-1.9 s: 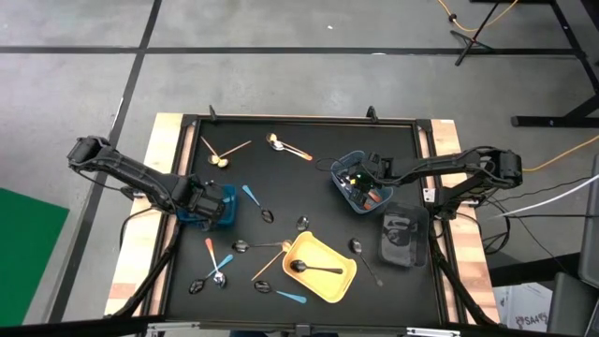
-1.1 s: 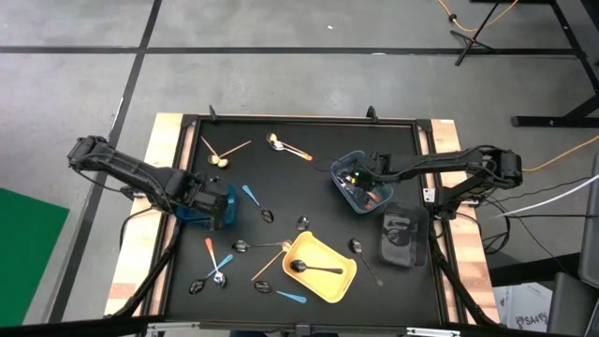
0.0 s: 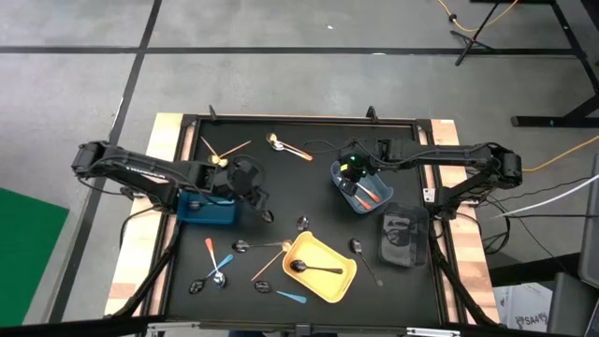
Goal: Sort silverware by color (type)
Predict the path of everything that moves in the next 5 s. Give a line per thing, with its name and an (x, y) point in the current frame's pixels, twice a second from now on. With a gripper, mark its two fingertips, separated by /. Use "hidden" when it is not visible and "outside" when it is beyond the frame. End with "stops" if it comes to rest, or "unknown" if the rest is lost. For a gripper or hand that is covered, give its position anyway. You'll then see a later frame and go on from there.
left gripper: (256, 210)/(262, 192) (253, 202)/(262, 187) (249, 206)/(262, 189) (249, 208)/(264, 191) (249, 209)/(266, 192) (250, 213)/(272, 197) (251, 217)/(277, 202) (244, 218)/(274, 206) (233, 216)/(265, 210) (229, 215)/(262, 208) (232, 213)/(260, 203)

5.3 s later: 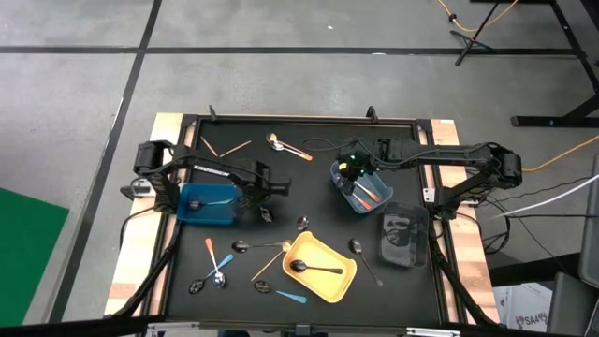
blue-handled spoon: (257, 203) (257, 203) (257, 203) (257, 203) (257, 203) (257, 203) (258, 202) (260, 199) (256, 193) (249, 188) (233, 194)
left gripper: (235, 212)/(257, 199) (238, 215)/(259, 203) (244, 213)/(260, 203) (250, 209)/(259, 203) (253, 208)/(259, 203) (254, 206)/(259, 203) (256, 205)/(261, 203) (257, 203)/(263, 202) (252, 196)/(257, 198) (243, 191)/(248, 195) (227, 196)/(232, 200)

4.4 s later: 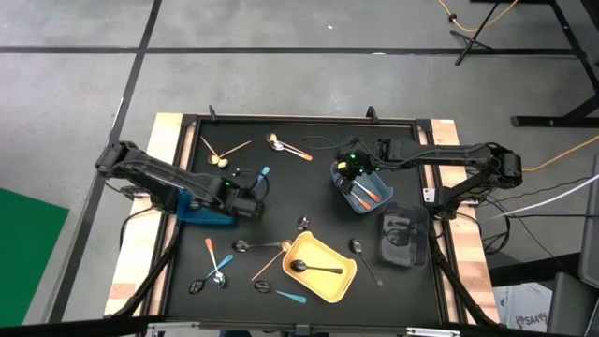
blue-handled spoon: (252, 187) (236, 193) (220, 199) (213, 202) stops
left gripper: (246, 190)/(251, 194) (231, 195)/(235, 199) (215, 200)/(220, 204) (207, 202)/(214, 208) (205, 206)/(216, 215) (204, 227)/(221, 234) (203, 248)/(226, 253) (204, 261)/(227, 262) (206, 268)/(227, 264) (209, 267)/(222, 265) (211, 266)/(218, 265)

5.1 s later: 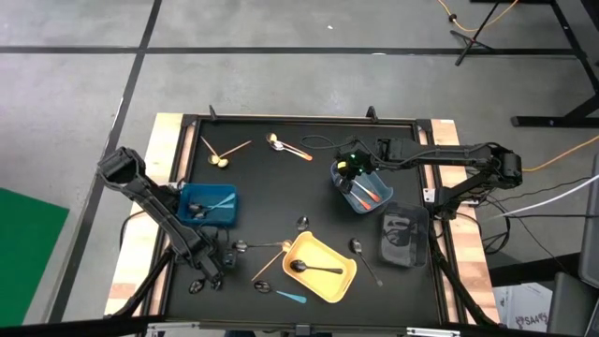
orange-handled spoon: (214, 266) (213, 265) (230, 253) (261, 222) (279, 201) (287, 194) (288, 191) stops
left gripper: (212, 266)/(217, 265) (210, 265)/(216, 266) (228, 253)/(233, 255) (258, 221)/(262, 224) (275, 199)/(279, 200) (282, 191)/(285, 188) (282, 189)/(286, 186) stops
right gripper: (340, 193)/(353, 185) (340, 193)/(353, 185) (339, 192)/(352, 187) (330, 183)/(344, 191) (319, 177)/(337, 190) (308, 180)/(331, 187) (302, 195)/(324, 206) (300, 198)/(321, 209) (299, 198)/(317, 210) (298, 199)/(311, 210) (299, 198)/(303, 201)

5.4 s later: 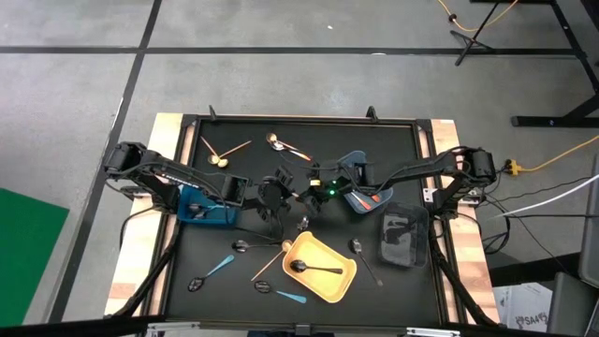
orange-handled spoon: (291, 191) (290, 193) (289, 191) (303, 177) (342, 163) (349, 171) (356, 180) (358, 184) stops
left gripper: (281, 191)/(290, 180) (277, 194)/(289, 180) (272, 197)/(285, 183) (266, 192)/(280, 195) (255, 185)/(269, 186) (255, 183)/(269, 184) stops
right gripper: (299, 198)/(302, 201) (299, 198)/(302, 202) (299, 197)/(303, 200) (315, 185)/(318, 189) (353, 171)/(356, 176) (359, 178)/(360, 183) (366, 185)/(364, 190) (369, 189)/(366, 194) (369, 190)/(366, 195) (373, 188)/(364, 200) (370, 183)/(359, 199)

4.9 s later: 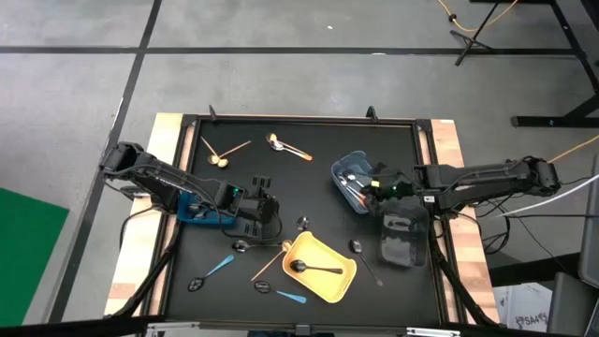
right gripper: (372, 183)/(360, 199) (362, 183)/(353, 199) (348, 245)/(368, 256) (344, 254)/(372, 263) (352, 261)/(377, 263) (359, 269)/(382, 262) (362, 270)/(382, 261) (361, 268)/(378, 258) (364, 264)/(372, 259) stops

